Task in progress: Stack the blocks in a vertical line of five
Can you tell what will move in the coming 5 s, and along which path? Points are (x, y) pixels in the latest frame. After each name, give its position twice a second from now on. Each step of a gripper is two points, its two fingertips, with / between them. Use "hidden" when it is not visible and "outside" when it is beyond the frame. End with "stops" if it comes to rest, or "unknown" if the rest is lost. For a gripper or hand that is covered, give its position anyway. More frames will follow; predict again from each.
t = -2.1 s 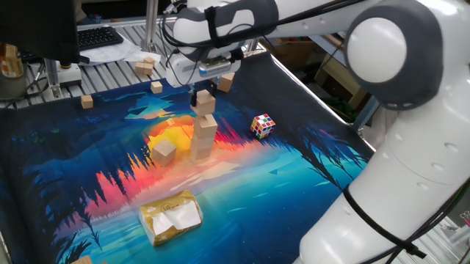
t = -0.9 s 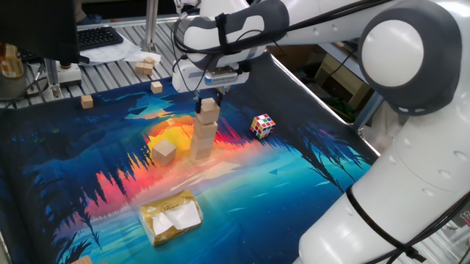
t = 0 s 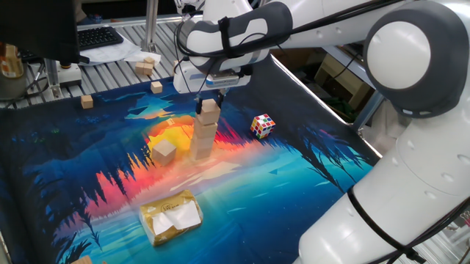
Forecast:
gripper: (216, 110)/(201, 113) (216, 110)/(201, 112) (216, 110)/(201, 113) (216, 110)/(201, 112) (216, 110)/(201, 112) (216, 110)/(201, 112) (217, 110)/(199, 113) (220, 105)/(193, 109) (212, 98)/(185, 101) (205, 98)/(177, 99) (198, 100)/(169, 100)

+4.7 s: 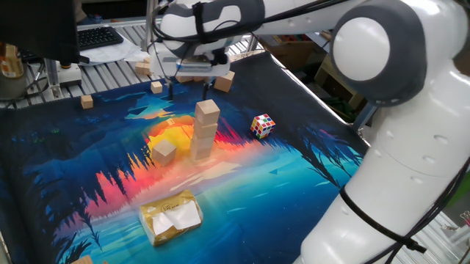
gripper: (202, 98)/(173, 99) (198, 101)/(169, 101) (193, 102)/(164, 99) (190, 104)/(161, 99) (185, 106)/(158, 98) (184, 107)/(157, 98) (184, 107)/(157, 98) (184, 106)/(157, 98) (183, 107)/(156, 98) (182, 113)/(155, 103) (181, 122)/(154, 111)

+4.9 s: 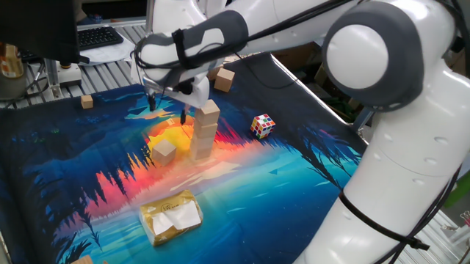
gripper: (181, 122)/(154, 111) (181, 129)/(154, 117) (180, 133)/(154, 121) (179, 140)/(154, 128) (179, 143)/(154, 131) (177, 147)/(152, 134) (177, 148)/(153, 135) (176, 150)/(152, 137) (175, 152)/(152, 138) stops

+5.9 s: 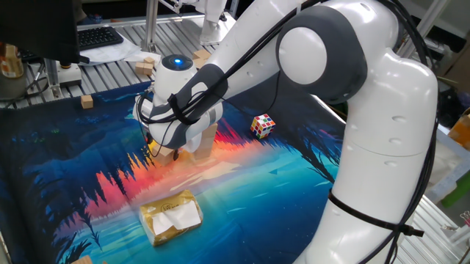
plain wooden cube: (164, 153) (163, 153) (162, 153) (162, 151) (166, 144) (170, 138) (176, 129) (179, 122) (184, 113) (188, 107) (191, 103)
gripper: (174, 158)/(151, 144) (174, 158)/(151, 144) (174, 158)/(151, 144) (169, 154)/(156, 147) (173, 145)/(159, 139) (179, 136)/(163, 132) (185, 128)/(168, 126) (188, 119)/(171, 117) (192, 112)/(174, 111) (196, 105)/(179, 105) (198, 101)/(181, 101)

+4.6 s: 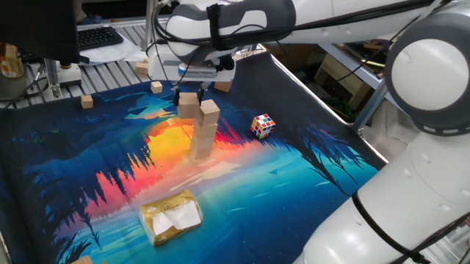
plain wooden cube: (189, 106) (191, 102) (194, 97) (197, 96) (200, 95) (203, 94) (206, 94) (209, 94) (213, 96) (214, 98) (213, 100)
gripper: (196, 104)/(179, 105) (199, 99)/(182, 100) (201, 94)/(185, 96) (204, 93)/(188, 95) (206, 92)/(190, 95) (210, 91)/(195, 94) (213, 90)/(198, 94) (214, 92)/(199, 95) (218, 93)/(204, 97) (218, 95)/(204, 99) (218, 97)/(204, 100)

